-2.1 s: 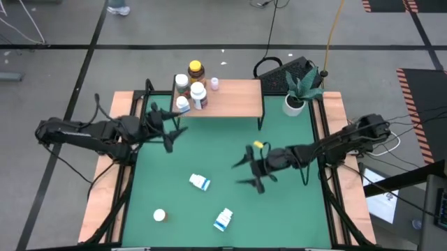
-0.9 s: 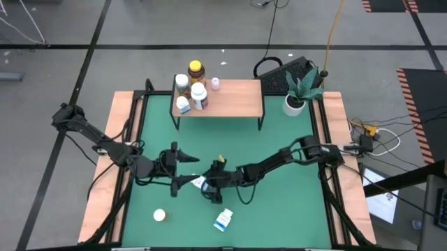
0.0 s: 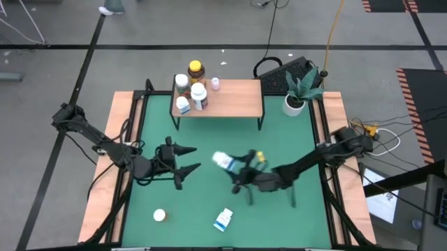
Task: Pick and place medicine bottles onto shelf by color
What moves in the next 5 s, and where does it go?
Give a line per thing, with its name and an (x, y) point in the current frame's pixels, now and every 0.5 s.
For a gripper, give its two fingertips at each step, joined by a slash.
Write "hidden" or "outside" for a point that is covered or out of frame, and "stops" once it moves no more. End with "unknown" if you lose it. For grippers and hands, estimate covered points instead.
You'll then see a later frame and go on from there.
white bottle with blue label: (225, 161) (235, 152) (234, 154) (233, 155) (234, 155) (230, 165) (229, 169) (227, 173) (226, 174) (226, 165) (225, 128)
robot's left gripper: (198, 150)/(202, 164) (221, 150)/(226, 164) (229, 149)/(234, 167) (236, 151)/(240, 163) (236, 153)/(239, 162) (233, 160)/(235, 169) (234, 172)/(233, 181) (233, 172)/(232, 181) (232, 171)/(231, 180) (225, 160)/(228, 176) (198, 145)/(205, 163)
robot's right gripper: (223, 167)/(227, 156) (232, 156)/(239, 147) (231, 159)/(238, 149) (231, 160)/(237, 150) (230, 161)/(237, 150) (234, 174)/(237, 158) (235, 186)/(233, 169) (225, 183)/(225, 167) (224, 179)/(224, 170) (224, 173)/(224, 163) (219, 128)/(221, 119)

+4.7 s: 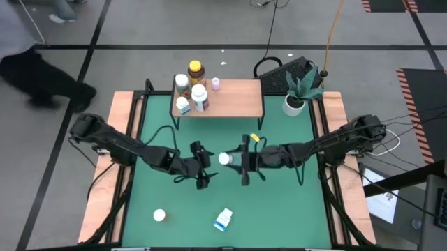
white bottle with blue label: (226, 159) (224, 108) (215, 94) (214, 93) (214, 93) stops
robot's left gripper: (216, 155)/(219, 173) (187, 141)/(195, 159) (169, 127)/(179, 144) (165, 124)/(176, 141) (166, 124)/(176, 141) (165, 124)/(176, 140) (165, 124)/(176, 140) (165, 124)/(176, 141) (165, 122)/(177, 139) (173, 129)/(184, 145) (189, 148)/(195, 166)
robot's right gripper: (223, 162)/(223, 153) (222, 108)/(224, 100) (209, 93)/(211, 86) (212, 90)/(214, 83) (212, 91)/(214, 84) (212, 92)/(213, 85) (212, 92)/(214, 82) (217, 101)/(219, 90) (222, 134)/(221, 124) (227, 173)/(222, 161) (223, 201)/(220, 186)

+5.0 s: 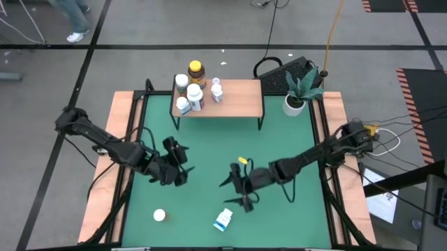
robot's left gripper: (189, 148)/(195, 166) (194, 163)/(196, 182) (193, 164)/(196, 183) (192, 165)/(195, 184) (192, 165)/(195, 184) (192, 164)/(194, 183) (192, 164)/(194, 183) (192, 164)/(194, 183) (192, 167)/(193, 187) (198, 214)/(187, 234) (211, 210)/(202, 231)
robot's right gripper: (223, 201)/(220, 186) (215, 217)/(212, 202) (225, 227)/(220, 213) (231, 218)/(226, 205) (227, 213)/(224, 201) (223, 220)/(222, 204) (225, 231)/(225, 213) (227, 228)/(227, 212) (226, 226)/(225, 219) (221, 216)/(214, 211) (220, 215)/(214, 210)

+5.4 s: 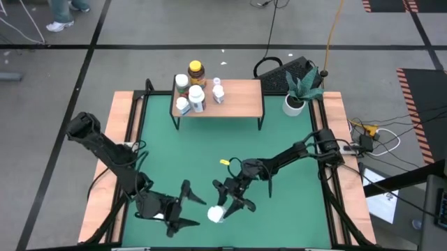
white bottle with blue label: (217, 214) (212, 208) (212, 209) (213, 203) (213, 194) (213, 185) (211, 177) (211, 174) (212, 174) (214, 191) (216, 206)
robot's left gripper: (207, 204)/(200, 224) (214, 199)/(210, 216) (215, 203)/(212, 216) (215, 205)/(211, 217) (213, 195)/(211, 208) (212, 179)/(213, 191) (209, 168)/(212, 180) (209, 167)/(213, 178) (209, 167)/(212, 178) (211, 178)/(211, 197) (220, 207)/(211, 225)
robot's right gripper: (222, 217)/(216, 213) (218, 214)/(212, 208) (217, 213)/(212, 208) (217, 214)/(209, 206) (215, 199)/(211, 186) (217, 185)/(221, 171) (213, 183)/(219, 170) (209, 179)/(215, 166) (208, 176)/(211, 168) (211, 197)/(210, 187) (216, 215)/(212, 205)

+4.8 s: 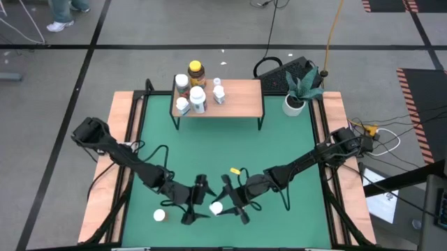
white bottle with blue label: (216, 208) (217, 202) (219, 197) (220, 192) (220, 189) (219, 172) (218, 143) (216, 109) (218, 105) stops
robot's left gripper: (216, 196)/(210, 217) (220, 209)/(214, 221) (221, 200)/(219, 209) (221, 184)/(222, 192) (222, 184)/(223, 193) (222, 185)/(222, 194) (200, 165)/(202, 181) (187, 158)/(190, 172) stops
robot's right gripper: (216, 214)/(212, 205) (217, 217)/(213, 208) (216, 214)/(211, 201) (215, 197)/(216, 182) (217, 197)/(217, 185) (216, 195)/(217, 186) (213, 148)/(215, 139) (211, 109)/(214, 102) (213, 106)/(215, 99) (213, 105)/(216, 97) (213, 106)/(216, 96)

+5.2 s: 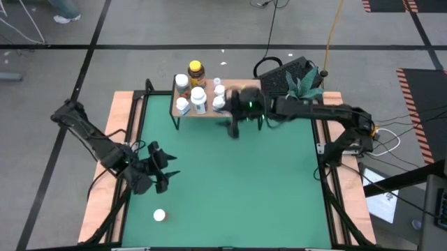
small brown bottle with white cap: (160, 215) (160, 215) (160, 215) (160, 215) (161, 215) (170, 210) (182, 208) stops
robot's left gripper: (178, 158)/(181, 171) (155, 192)/(155, 202) (150, 206)/(150, 215) (155, 206)/(155, 222) (161, 206)/(159, 220) (167, 205)/(166, 212) (178, 204)/(177, 211) (179, 203)/(178, 210) stops
robot's right gripper: (215, 123)/(216, 112) (221, 197)/(219, 183) (227, 201)/(225, 188) (227, 201)/(225, 188) (226, 201)/(225, 188) (211, 210)/(209, 196) (185, 216)/(182, 200) (181, 216)/(179, 199) (183, 215)/(180, 199) (183, 213)/(181, 201) (183, 210)/(182, 200)

